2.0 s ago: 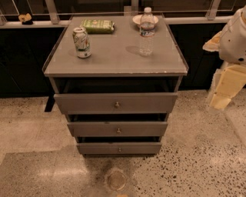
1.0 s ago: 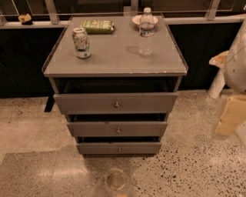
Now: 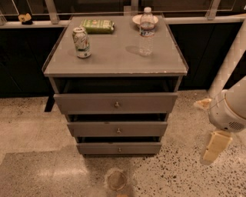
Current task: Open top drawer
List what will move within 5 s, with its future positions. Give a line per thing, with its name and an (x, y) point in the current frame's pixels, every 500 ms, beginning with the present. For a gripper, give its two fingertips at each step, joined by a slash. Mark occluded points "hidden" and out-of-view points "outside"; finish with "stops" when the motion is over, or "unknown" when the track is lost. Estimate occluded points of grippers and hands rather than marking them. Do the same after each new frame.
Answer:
robot gripper: (194, 104)/(206, 163) (191, 106)/(203, 162) (185, 105)/(199, 158) (166, 102)/(187, 149) (153, 99)/(175, 142) (149, 94)/(165, 135) (148, 92)/(161, 133) (143, 94)/(159, 134) (136, 95)/(153, 136) (136, 95)/(151, 136) (136, 95)/(150, 136)

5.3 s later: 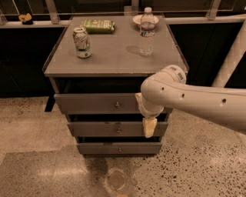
robot gripper: (136, 95)/(148, 137) (138, 94)/(147, 133) (139, 93)/(147, 132) (139, 92)/(147, 131) (138, 90)/(145, 125) (139, 91)/(145, 123) (140, 92)/(143, 115) (140, 94)/(143, 109) (140, 95)/(143, 107) (138, 97)/(141, 109) (137, 99)/(140, 111)

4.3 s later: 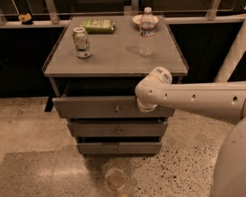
gray top drawer: (116, 100) (115, 101) (115, 101) (115, 101) (115, 102) (115, 103) (115, 103) stops
robot gripper: (139, 97)/(142, 109) (138, 98)/(141, 111) (137, 99)/(140, 111) (137, 99)/(140, 112) (136, 100)/(139, 113) (136, 101)/(139, 114) (136, 102)/(139, 115) (136, 102)/(139, 115) (136, 101)/(138, 115) (136, 102)/(137, 116) (135, 103)/(137, 117)

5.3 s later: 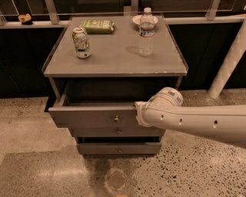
robot gripper: (135, 103)/(137, 117) (135, 103)/(137, 118) (135, 104)/(136, 119) (135, 105)/(136, 119) (134, 106)/(135, 119) (134, 107)/(135, 120) (134, 108)/(135, 121) (134, 108)/(135, 121) (134, 109)/(136, 122) (134, 111)/(136, 124) (134, 112)/(136, 125)

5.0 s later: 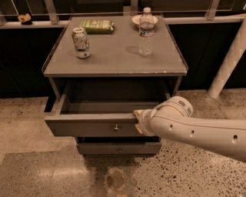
gray top drawer: (115, 109) (115, 110) (115, 110) (115, 111) (115, 112) (114, 113) (114, 113) (114, 115) stops
robot gripper: (134, 112)/(136, 125) (134, 113)/(136, 127) (134, 114)/(136, 128) (134, 115)/(136, 129) (134, 117)/(137, 131) (134, 119)/(137, 132) (134, 119)/(137, 133) (135, 122)/(137, 136) (135, 124)/(137, 137) stops

